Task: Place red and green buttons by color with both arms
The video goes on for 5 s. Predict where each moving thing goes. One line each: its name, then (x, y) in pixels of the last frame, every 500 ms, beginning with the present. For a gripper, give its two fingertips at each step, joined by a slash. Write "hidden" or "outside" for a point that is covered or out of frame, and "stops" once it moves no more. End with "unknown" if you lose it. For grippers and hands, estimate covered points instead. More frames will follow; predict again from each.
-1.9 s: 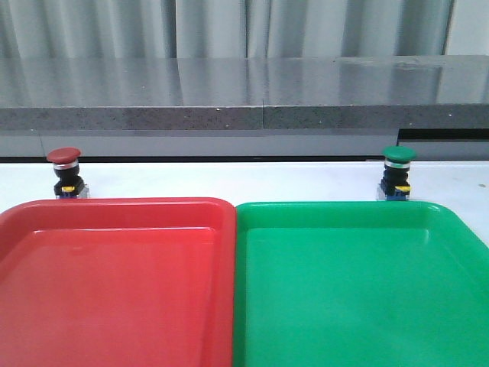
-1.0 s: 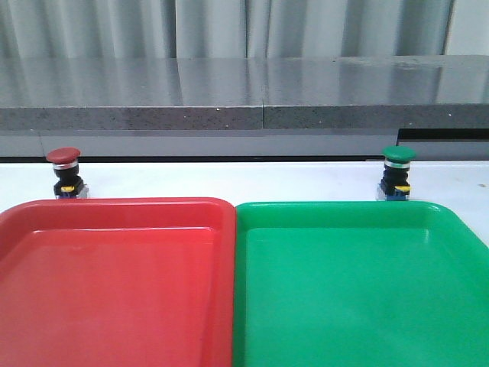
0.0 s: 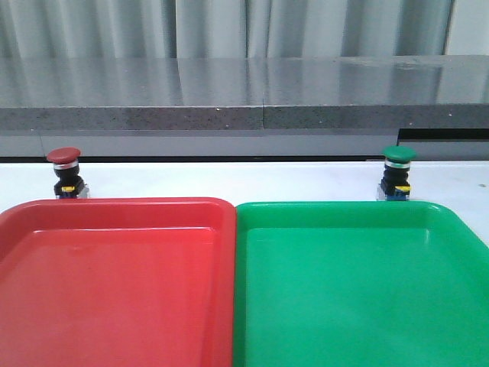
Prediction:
red push button: (69, 175) (69, 175) (69, 175) (69, 175) (69, 175) (69, 175) (69, 175) (69, 175) (65, 162) (60, 145) (58, 142)
robot's left gripper: outside outside outside outside/(39, 96) (44, 135)/(98, 130) (75, 175)/(124, 172) (82, 193)/(130, 190) (84, 200)/(131, 198) (96, 200)/(119, 198) (82, 157)/(107, 155) (98, 162)/(125, 159)

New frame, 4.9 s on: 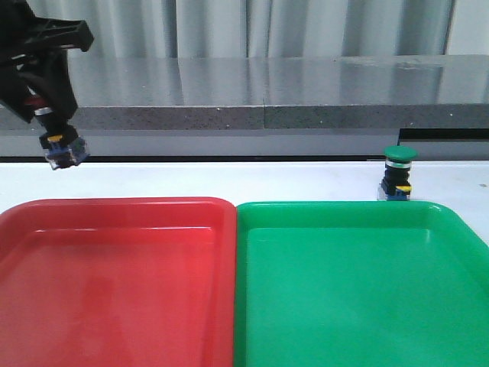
red push button: (57, 132) (63, 181) (68, 203) (73, 218) (78, 233) stops
robot's left gripper: (91, 156)/(118, 153) (100, 197)/(130, 195) (107, 228)/(137, 226) (112, 255)/(141, 254) (103, 257)/(153, 255) (109, 196)/(158, 191) (27, 114)/(79, 102) outside outside outside outside

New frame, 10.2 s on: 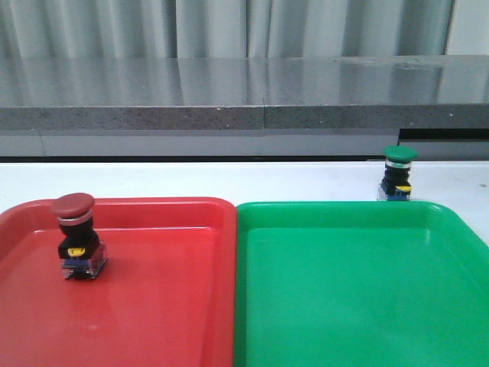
green push button: (397, 175) (397, 175) (397, 175) (397, 175) (398, 175) (397, 142) (378, 150) (366, 204) (363, 225) (361, 227) (361, 229)
robot's right gripper: outside (427, 46)/(484, 55) (384, 112)/(433, 115) (374, 154)/(420, 156) (382, 165)/(410, 166) (384, 125)/(413, 127) (361, 114)/(392, 116) (343, 197)/(377, 200) (343, 203)/(377, 206) (339, 209)/(373, 212) (332, 217)/(385, 221)

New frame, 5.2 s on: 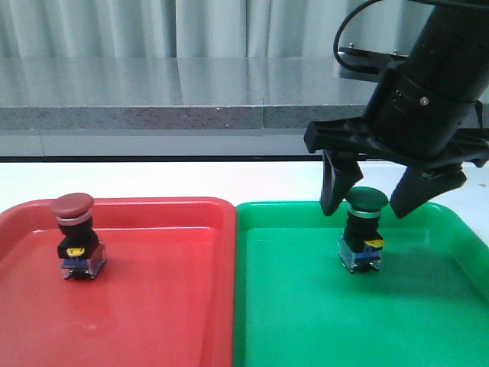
robot's right gripper: (330, 210)/(385, 214) (356, 78)/(412, 82) outside outside stops

